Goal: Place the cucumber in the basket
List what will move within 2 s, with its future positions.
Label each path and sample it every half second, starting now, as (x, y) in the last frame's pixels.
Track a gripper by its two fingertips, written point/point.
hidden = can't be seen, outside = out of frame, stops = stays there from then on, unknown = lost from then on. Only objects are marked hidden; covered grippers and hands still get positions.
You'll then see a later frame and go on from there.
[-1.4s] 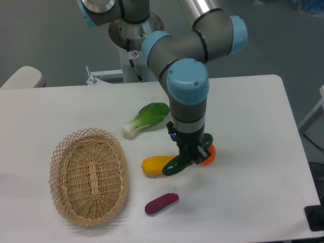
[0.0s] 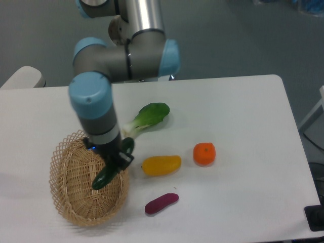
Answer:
dark green cucumber: (114, 165) (109, 171) (104, 178) (100, 183) (102, 184)
robot gripper: (108, 161)/(121, 169) (95, 164)/(116, 173) (82, 167)/(111, 177) (79, 169)/(114, 181) (104, 169)/(139, 184)

